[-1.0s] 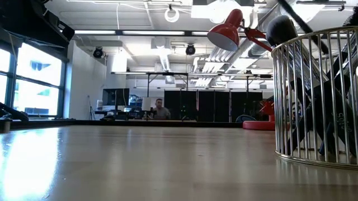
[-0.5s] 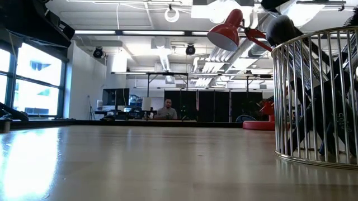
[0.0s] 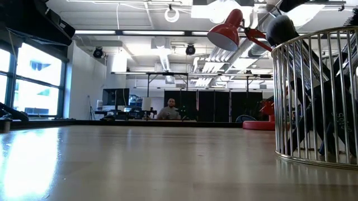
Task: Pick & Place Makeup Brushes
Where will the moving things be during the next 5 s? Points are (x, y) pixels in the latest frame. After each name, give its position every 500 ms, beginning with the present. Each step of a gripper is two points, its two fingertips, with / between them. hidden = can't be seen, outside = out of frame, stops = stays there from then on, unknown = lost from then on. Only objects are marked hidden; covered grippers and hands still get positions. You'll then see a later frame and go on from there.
robot's left gripper: (69, 41)/(69, 41) (78, 38)/(78, 38) (81, 39)/(81, 39) (82, 39)/(82, 39) (87, 40)/(87, 40) (87, 40)/(87, 40) (87, 40)/(87, 40) (85, 38)/(85, 38) (109, 46)/(109, 46) (93, 50)/(93, 50) (80, 50)/(80, 50)
robot's right gripper: outside/(283, 10) outside/(278, 2) (216, 43)/(216, 43) (234, 62)/(234, 62) (269, 52)/(269, 52) (290, 68)/(290, 68) (293, 68)/(293, 68) stops

